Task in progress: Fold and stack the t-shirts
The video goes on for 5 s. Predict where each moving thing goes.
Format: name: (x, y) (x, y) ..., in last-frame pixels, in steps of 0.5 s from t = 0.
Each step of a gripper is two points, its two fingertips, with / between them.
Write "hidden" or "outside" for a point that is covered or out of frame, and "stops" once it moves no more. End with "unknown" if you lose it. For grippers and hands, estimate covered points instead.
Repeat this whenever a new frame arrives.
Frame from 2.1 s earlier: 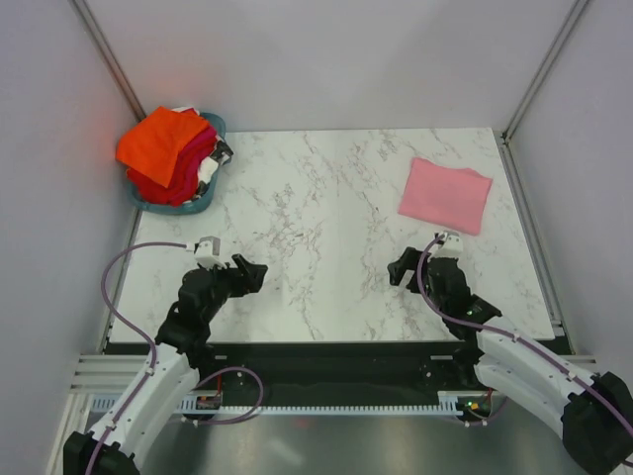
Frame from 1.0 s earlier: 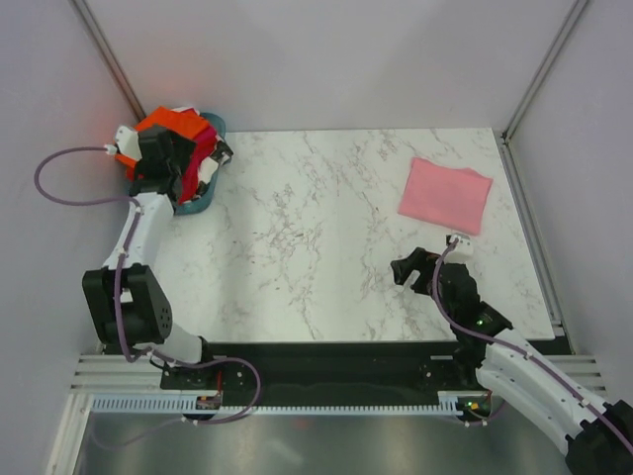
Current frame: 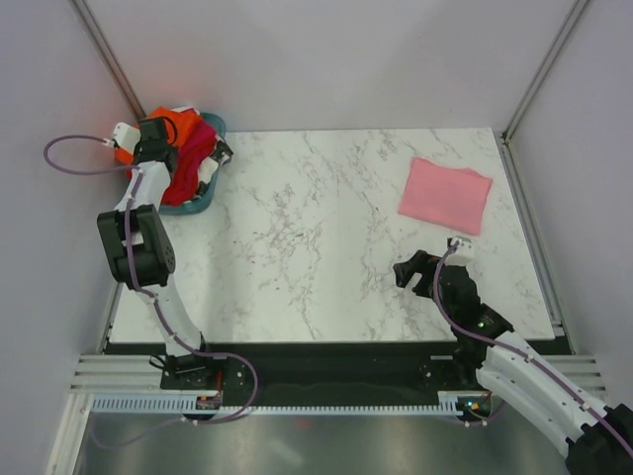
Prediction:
orange t-shirt: (158, 141) (173, 139) (233, 142) (324, 174) (324, 246) stops
robot's left gripper: (166, 158)/(166, 158) (136, 119)/(136, 119) (266, 103)/(266, 103) (253, 177)/(260, 159) (263, 231)/(286, 222) (282, 251)/(307, 250) (258, 252)/(287, 248) (242, 271)/(271, 261) (239, 288)/(264, 276) (243, 286)/(254, 276) (233, 283)/(241, 271)
robot's right gripper: (394, 266)/(420, 272) (395, 268)/(420, 274) (398, 264)/(424, 270) (402, 262)/(428, 268) (398, 265)/(423, 271) (403, 245)/(417, 251) (405, 247)/(420, 252) (410, 250)/(415, 252) (420, 247)/(420, 247) stops

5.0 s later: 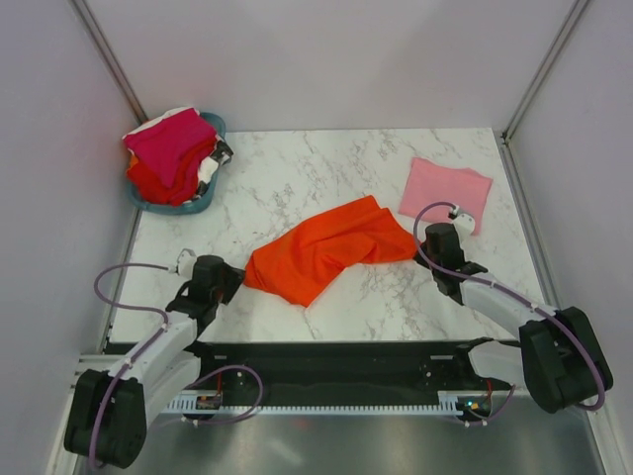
orange t-shirt: (328, 247) (328, 247) (328, 247) (328, 247) (319, 239) (307, 237) (314, 242) (323, 244) stops
robot's left gripper: (234, 283)/(242, 271) (242, 279)/(251, 265) (239, 279)/(248, 264) (246, 281)/(250, 274) (237, 237)/(237, 237) (196, 206)/(196, 206) (234, 178)/(253, 158) (244, 241)/(261, 226) (284, 294)/(296, 286) (296, 314)/(310, 309) (299, 311)/(312, 310)
robot's right gripper: (420, 249)/(420, 249) (419, 248)/(419, 248) (414, 246)/(414, 246) (415, 247)/(415, 247) (422, 227)/(422, 227) (447, 199)/(447, 199) (433, 199)/(433, 199) (424, 224)/(424, 224) (428, 244)/(428, 244) (431, 248)/(431, 248) (432, 250)/(432, 250)

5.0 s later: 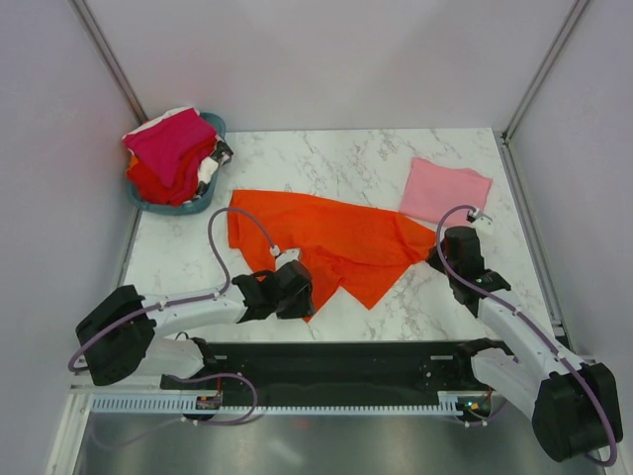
orange t-shirt: (324, 243) (324, 243) (324, 242) (326, 238) (328, 234) (338, 232) (352, 231) (346, 224) (304, 190) (327, 242) (333, 167)
folded pink t-shirt: (445, 195) (445, 195) (445, 195) (445, 195) (446, 195) (459, 195) (480, 196) stops
robot's left gripper: (300, 311)/(313, 310) (301, 315)/(314, 315) (310, 306)/(310, 306) (269, 263)/(269, 263) (272, 244)/(272, 244) (313, 244)/(313, 244) (286, 230)/(286, 230) (248, 173)/(248, 173) (136, 145)/(136, 145) (189, 94)/(189, 94) (241, 63)/(241, 63)
robot's right gripper: (432, 250)/(432, 250) (431, 251)/(431, 251) (430, 251)/(430, 251) (394, 229)/(394, 229) (390, 205)/(390, 205) (439, 207)/(439, 207) (422, 215)/(422, 215) (439, 166)/(439, 166) (530, 152)/(530, 152) (513, 127)/(513, 127) (465, 104)/(465, 104)

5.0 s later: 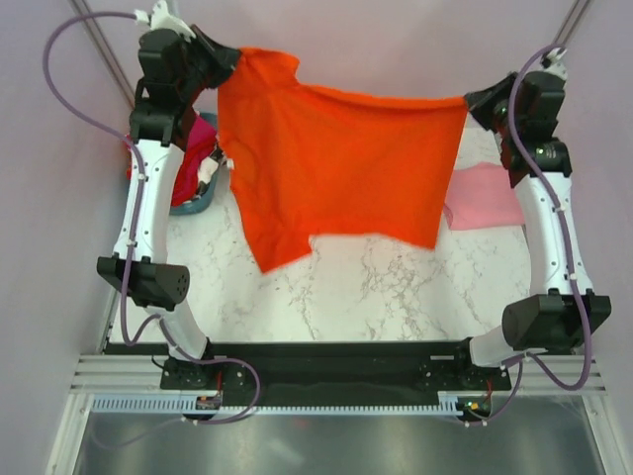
orange t-shirt: (333, 161) (332, 168) (331, 175) (330, 190) (330, 200) (332, 202) (332, 195) (332, 190) stops
robot's left gripper: (237, 51)/(237, 51) (232, 71)/(232, 71) (248, 192)/(248, 192) (247, 237)/(247, 237) (248, 255)/(248, 255) (244, 250)/(244, 250) (249, 218)/(249, 218) (253, 194)/(253, 194) (260, 181)/(260, 181) (260, 178)/(260, 178) (262, 174)/(262, 174)
robot's right gripper: (468, 96)/(468, 96) (446, 121)/(446, 121) (422, 215)/(422, 215) (420, 239)/(420, 239) (429, 256)/(429, 256) (431, 250)/(431, 250) (430, 224)/(430, 224) (428, 205)/(428, 205) (429, 203)/(429, 203) stops

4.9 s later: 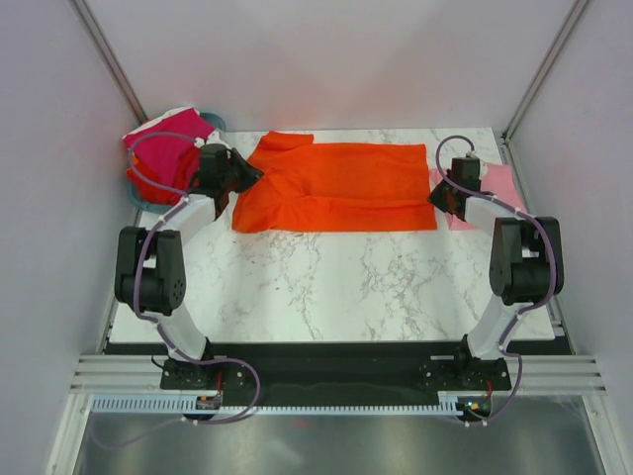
robot's left gripper: (261, 173)/(261, 173) (258, 177)/(267, 172) (240, 179)/(264, 166) (233, 220)/(253, 203) (231, 224)/(250, 206) (232, 225)/(250, 209) (235, 228)/(245, 217) (235, 230)/(242, 223) (234, 231)/(241, 223) (233, 225)/(233, 225) (233, 226)/(233, 226)
robot's right gripper: (431, 199)/(431, 199) (423, 200)/(432, 207) (416, 181)/(438, 193) (427, 207)/(439, 213) (427, 216)/(434, 219) (429, 222)/(429, 222) (430, 225)/(430, 225) (430, 225)/(430, 225) (430, 225)/(430, 225) (437, 229)/(442, 232) (430, 238)/(439, 245)

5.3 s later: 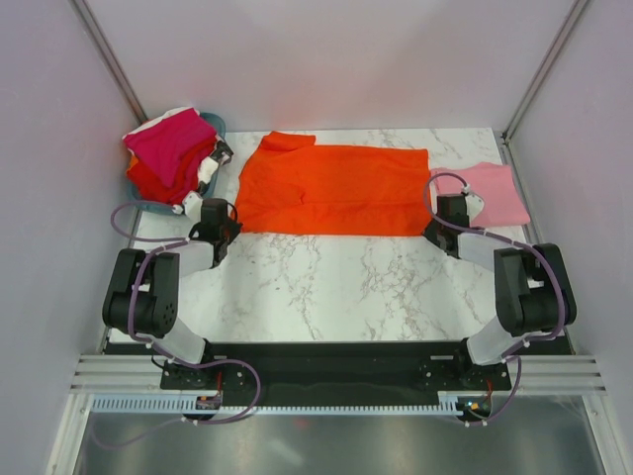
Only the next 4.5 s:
orange t-shirt: (333, 188) (333, 186) (333, 203) (333, 219) (333, 228) stops
robot's left gripper: (234, 224)/(234, 224) (234, 224)/(234, 224) (232, 238)/(232, 238) (225, 272)/(226, 269) (219, 255)/(229, 244) (246, 242)/(256, 235) (236, 268)/(244, 259) (233, 265)/(241, 257) (231, 253)/(238, 245) (258, 260)/(266, 253)
robot's right gripper: (428, 232)/(437, 238) (434, 230)/(434, 230) (436, 240)/(436, 240) (440, 260)/(446, 265) (424, 248)/(434, 252) (341, 236)/(350, 238) (301, 241)/(310, 243) (294, 235)/(303, 239) (288, 236)/(298, 241) (284, 238)/(293, 243)

